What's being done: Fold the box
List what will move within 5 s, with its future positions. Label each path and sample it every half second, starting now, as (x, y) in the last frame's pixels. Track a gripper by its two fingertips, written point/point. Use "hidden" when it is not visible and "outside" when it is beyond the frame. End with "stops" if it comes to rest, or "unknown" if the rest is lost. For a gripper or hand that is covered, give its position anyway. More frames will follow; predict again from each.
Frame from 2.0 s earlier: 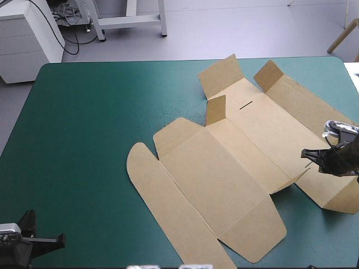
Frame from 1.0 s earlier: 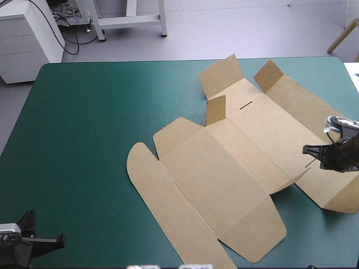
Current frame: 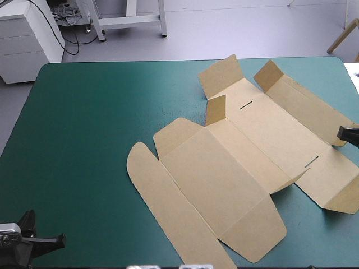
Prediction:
brown cardboard box: (241, 161) (241, 161) (241, 161) (241, 161) (241, 161) (241, 161) (241, 161) (217, 162) (200, 165) (188, 169) (187, 173)
right gripper: outside (332, 159)/(358, 168) (303, 172)/(335, 191) (289, 171)/(317, 196) (288, 165)/(308, 192) (282, 164)/(302, 190) (282, 179)/(288, 187) (268, 160)/(271, 162) (239, 137)/(241, 137) (207, 118)/(209, 116) (191, 121)/(191, 119)

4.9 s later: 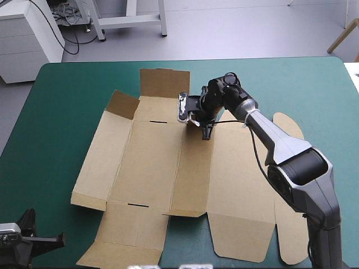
left gripper: (28, 210)/(33, 209) (28, 210)/(33, 209) (28, 210)/(33, 209) (20, 211)/(40, 208) (11, 212)/(48, 206) (4, 210)/(52, 202) (11, 156)/(48, 153) (49, 151)/(77, 150) (68, 172)/(94, 165) (84, 179)/(112, 173) (91, 180)/(117, 175)
right gripper: (191, 121)/(192, 118) (186, 124)/(186, 121) (186, 126)/(187, 113) (200, 121)/(213, 109) (214, 115)/(239, 106) (236, 128)/(270, 120) (279, 172)/(312, 166) (296, 200)/(329, 193) (300, 209)/(334, 203) stops

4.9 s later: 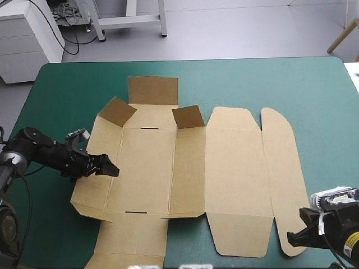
brown cardboard box: (184, 175) (191, 174) (187, 174) (184, 178) (189, 179) (194, 181) (201, 178) (201, 181) (199, 185) (199, 187) (199, 188)
left gripper: (90, 180)/(118, 174) (103, 178)/(108, 176) (98, 168)/(102, 168) (113, 131)/(116, 133) (141, 108)/(142, 111) (162, 106)/(163, 109) (172, 108)/(173, 112) (174, 111)/(174, 115) (172, 115)/(173, 118) (174, 120)/(174, 124) (174, 122)/(174, 126)
right gripper: (301, 209)/(335, 203) (301, 210)/(335, 205) (298, 212)/(333, 206) (296, 212)/(332, 206) (294, 214)/(330, 207) (294, 214)/(330, 207) (294, 214)/(330, 207) (294, 214)/(330, 207) (294, 214)/(330, 207) (294, 213)/(329, 207) (290, 210)/(326, 204)

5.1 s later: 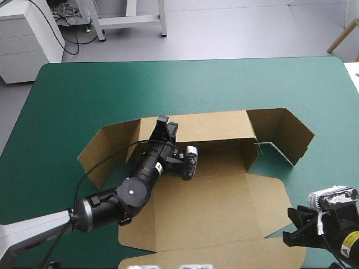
brown cardboard box: (199, 188) (199, 188) (199, 188) (199, 188) (199, 188) (198, 189) (196, 189) (194, 189) (193, 188) (192, 188) (188, 192)
left gripper: (174, 122)/(174, 126) (174, 122)/(174, 126) (174, 122)/(174, 126) (174, 122)/(174, 126) (174, 122)/(174, 126) (174, 122)/(174, 126) (174, 122)/(174, 125) (173, 121)/(173, 125) (171, 121)/(171, 124) (171, 121)/(171, 124) (166, 121)/(167, 125)
right gripper: (289, 209)/(325, 203) (276, 177)/(312, 173) (278, 125)/(310, 121) (275, 106)/(305, 102) (273, 97)/(302, 93) (273, 110)/(302, 107) (275, 126)/(303, 124) (262, 148)/(287, 143) (236, 160)/(259, 152) (229, 153)/(253, 146) (236, 148)/(244, 146)

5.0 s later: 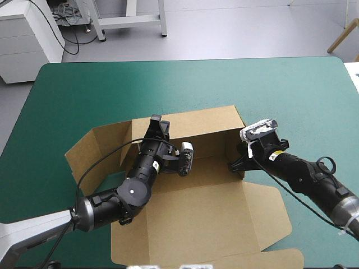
brown cardboard box: (188, 192) (188, 186) (198, 173) (200, 167) (200, 168) (200, 169) (200, 169) (199, 173) (198, 183) (206, 181) (206, 179)
left gripper: (166, 121)/(167, 125) (174, 120)/(172, 139) (184, 131)/(180, 151) (180, 142)/(177, 158) (133, 89)/(153, 138) (71, 99)/(73, 106) (36, 112)/(37, 129) (38, 114)/(40, 134) (36, 112)/(39, 133) (35, 111)/(37, 131) (34, 110)/(37, 131)
right gripper: (236, 148)/(244, 146) (236, 141)/(242, 140) (243, 124)/(249, 124) (242, 114)/(247, 113) (242, 114)/(247, 113) (242, 114)/(247, 114) (243, 115)/(248, 114) (249, 119)/(253, 119) (250, 135)/(255, 135) (250, 131)/(260, 131) (242, 123)/(271, 121)

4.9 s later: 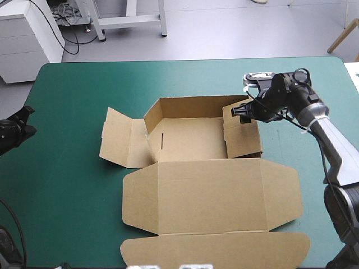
brown cardboard box: (206, 179) (206, 179) (206, 179) (206, 179) (206, 178) (207, 179) (202, 154) (199, 148) (194, 145) (183, 135) (187, 128)
left gripper: (34, 110)/(36, 131) (34, 110)/(37, 131) (34, 111)/(37, 131) (35, 111)/(38, 132) (35, 111)/(38, 132) (35, 111)/(38, 132) (37, 114)/(38, 133) (38, 118)/(38, 135) (53, 120)/(54, 123) (80, 103)/(81, 107) (114, 93)/(114, 98)
right gripper: (242, 123)/(271, 120) (242, 124)/(272, 122) (243, 126)/(272, 124) (243, 128)/(273, 126) (239, 132)/(266, 133) (247, 133)/(256, 132) (251, 100)/(256, 99) (257, 84)/(262, 83) (255, 80)/(260, 79) (245, 74)/(250, 73) (241, 72)/(246, 71)

